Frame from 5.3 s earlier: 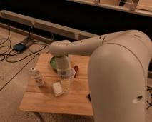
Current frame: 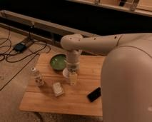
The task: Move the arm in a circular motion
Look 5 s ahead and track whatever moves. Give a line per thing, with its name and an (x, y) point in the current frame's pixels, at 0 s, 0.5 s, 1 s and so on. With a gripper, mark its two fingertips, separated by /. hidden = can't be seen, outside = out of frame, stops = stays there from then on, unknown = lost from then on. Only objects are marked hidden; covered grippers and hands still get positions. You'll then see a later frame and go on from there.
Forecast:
robot's right gripper: (72, 87)/(71, 78) (79, 78)/(78, 71) (80, 74)/(78, 67) (73, 80)/(71, 71) (74, 86)/(72, 76) (79, 79)/(77, 70) (77, 74)/(75, 67) (71, 76)/(69, 67) (73, 82)/(71, 72) (73, 84)/(71, 73) (74, 80)/(71, 66)

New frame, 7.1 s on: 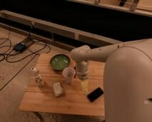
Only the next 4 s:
robot's right gripper: (84, 94)/(81, 82) (91, 89)/(89, 77) (83, 78)/(82, 64) (64, 74)/(64, 60) (51, 78)/(50, 65) (56, 84)/(54, 71) (70, 94)/(66, 80) (85, 98)/(81, 83) (87, 94)/(83, 77)

